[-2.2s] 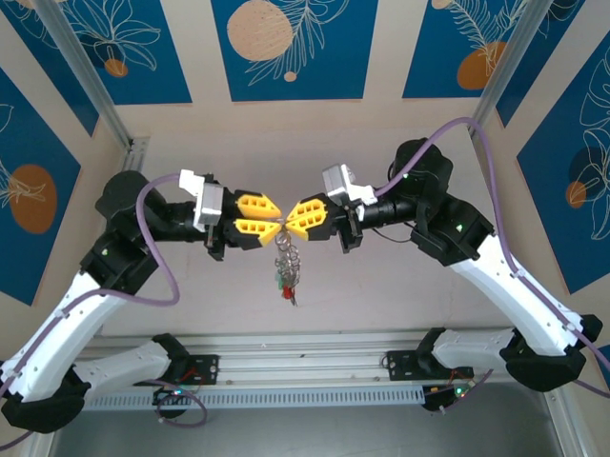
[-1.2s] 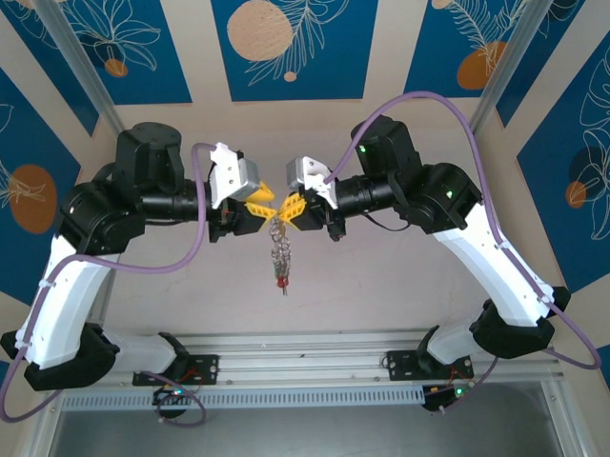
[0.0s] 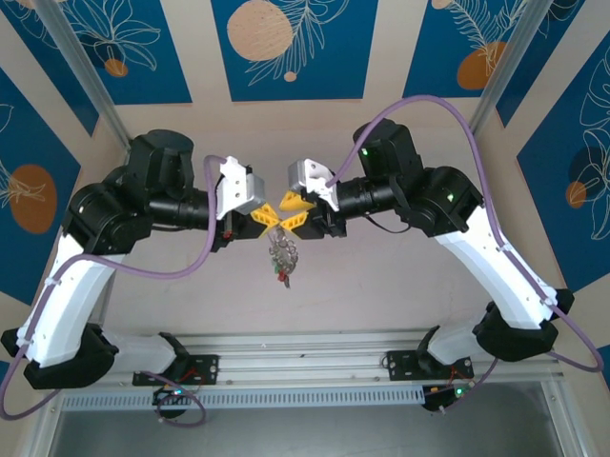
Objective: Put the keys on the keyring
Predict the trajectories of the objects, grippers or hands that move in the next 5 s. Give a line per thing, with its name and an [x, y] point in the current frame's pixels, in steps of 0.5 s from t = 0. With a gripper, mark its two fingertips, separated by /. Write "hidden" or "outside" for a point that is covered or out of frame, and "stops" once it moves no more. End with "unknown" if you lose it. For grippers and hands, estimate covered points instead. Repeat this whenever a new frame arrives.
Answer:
metal keyring plate with keys: [283, 249] [279, 264] stops
robot's right gripper: [282, 225]/[281, 210] [290, 229]/[289, 220] [291, 240]/[289, 229] [286, 236]/[284, 225] [283, 232]/[283, 231] [282, 233]/[282, 233] [284, 236]/[283, 233] [285, 241]/[284, 236] [294, 243]/[291, 229] [284, 238]/[282, 227] [282, 233]/[282, 233]

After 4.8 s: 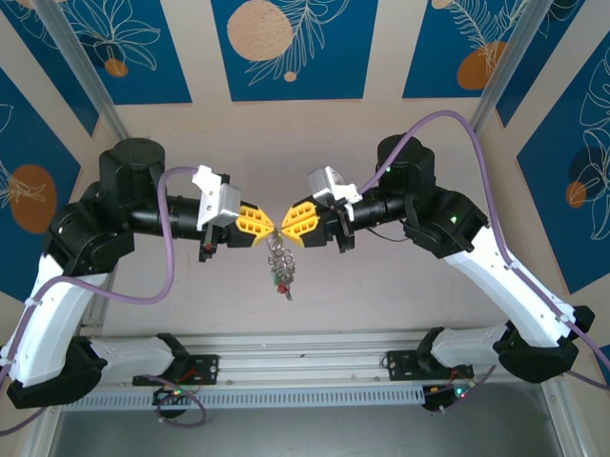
metal keyring plate with keys: [280, 261] [274, 262] [271, 256] [273, 263] [275, 270] [290, 263] [303, 253] stops
key with yellow tag: [278, 241] [275, 241] [274, 243] [275, 251] [276, 260] [302, 248] [328, 233] stops
robot's left gripper: [272, 229]/[272, 230] [271, 229]/[271, 230] [271, 229]/[271, 230] [269, 230]/[269, 230] [271, 249]/[271, 250] [299, 241]/[299, 241] [331, 222]/[332, 222] [311, 207]/[329, 219] [229, 202]/[262, 217] [180, 218]/[216, 221] [174, 221]/[208, 221]
robot's right gripper: [282, 233]/[281, 229] [278, 232]/[278, 232] [274, 232]/[274, 230] [296, 241]/[294, 216] [308, 254]/[320, 206] [335, 238]/[358, 196] [349, 220]/[377, 189] [365, 212]/[396, 194] [394, 216]/[428, 215] [395, 218]/[428, 220] [390, 220]/[420, 221]

